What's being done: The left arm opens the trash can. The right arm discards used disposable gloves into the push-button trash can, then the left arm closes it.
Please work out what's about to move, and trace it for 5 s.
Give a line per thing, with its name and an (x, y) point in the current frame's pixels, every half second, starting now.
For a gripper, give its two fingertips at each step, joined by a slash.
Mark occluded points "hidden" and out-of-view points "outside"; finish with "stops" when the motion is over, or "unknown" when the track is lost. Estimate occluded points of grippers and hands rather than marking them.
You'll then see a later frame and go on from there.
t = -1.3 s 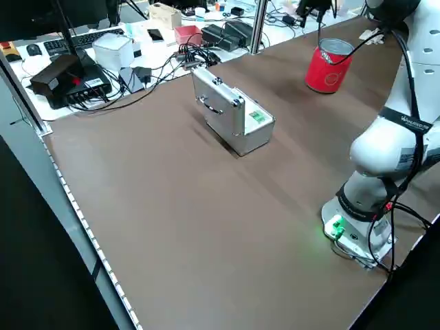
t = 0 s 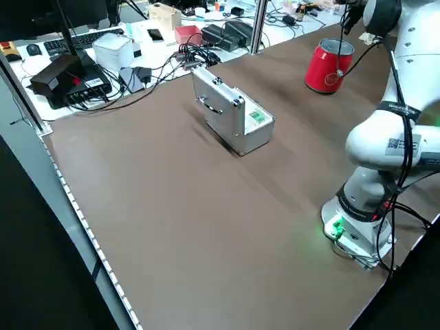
white disposable gloves: (371, 36) (371, 36) (371, 36) (371, 36) (371, 36) (372, 36) (373, 36) (376, 30) (380, 24) (376, 21) (367, 18)
left gripper: (345, 34)/(349, 33) (345, 37)/(348, 36) (345, 40)/(348, 39) (344, 43)/(348, 42) (344, 43)/(348, 43) (344, 44)/(348, 43) (342, 41)/(346, 41) (339, 33)/(343, 32) (336, 25)/(340, 23) (324, 20)/(331, 18) (307, 17)/(318, 15)
right gripper: outside outside outside (369, 33)/(382, 37) (371, 34)/(380, 37) (372, 34)/(378, 37) (374, 34)/(377, 35) (377, 27)/(381, 28) (380, 21)/(384, 22) (377, 16)/(381, 17) (371, 12)/(374, 14)

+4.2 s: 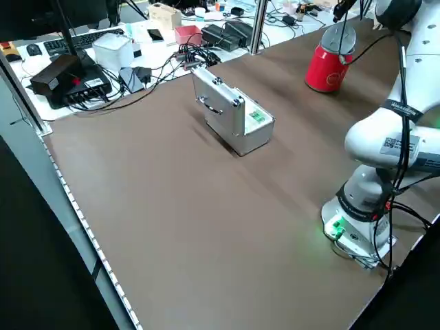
white disposable gloves: (381, 22) (372, 20) (364, 17) (358, 19) (355, 22) (351, 23) (348, 23) (346, 23) hidden hidden hidden
left gripper: (335, 21)/(338, 20) (318, 18)/(325, 17) (300, 16)/(312, 14) (281, 14)/(298, 12) (261, 12)/(282, 11) (248, 14)/(272, 12) (246, 18)/(269, 15) stops
right gripper: (382, 18)/(385, 19) (375, 14)/(378, 16) (368, 11)/(371, 13) (363, 12)/(366, 14) (359, 16)/(363, 18) (356, 17)/(359, 19) (353, 16)/(356, 18) (350, 15)/(353, 17) (348, 18)/(352, 20) (347, 21)/(351, 23) (346, 24)/(350, 26)

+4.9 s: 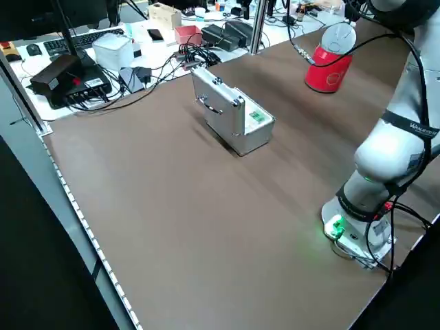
left gripper: (246, 19)/(269, 17) (246, 19)/(269, 17) (246, 20)/(270, 17) (246, 20)/(270, 17) (254, 20)/(273, 18) (262, 21)/(276, 19) (271, 21)/(279, 20) (299, 15)/(305, 13) (327, 9)/(331, 7) (333, 17)/(337, 15) (336, 27)/(340, 25)

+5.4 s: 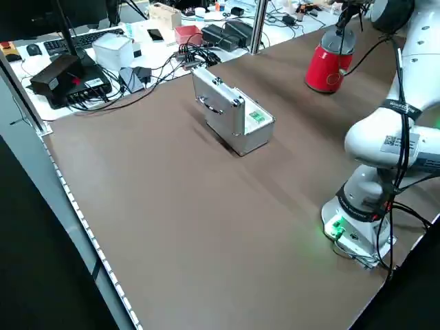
left gripper: (338, 34)/(342, 34) (337, 41)/(341, 40) (337, 44)/(340, 43) (336, 44)/(340, 43) (336, 44)/(340, 43) (336, 44)/(340, 43) (337, 43)/(340, 43) (338, 42)/(341, 41) (340, 36)/(344, 35) outside outside

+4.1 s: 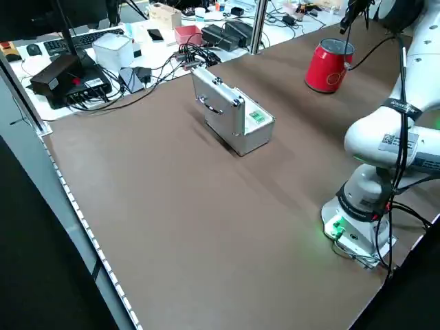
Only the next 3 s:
left gripper: (341, 34)/(344, 33) outside outside outside outside (237, 7)/(261, 4) (235, 12)/(259, 8)

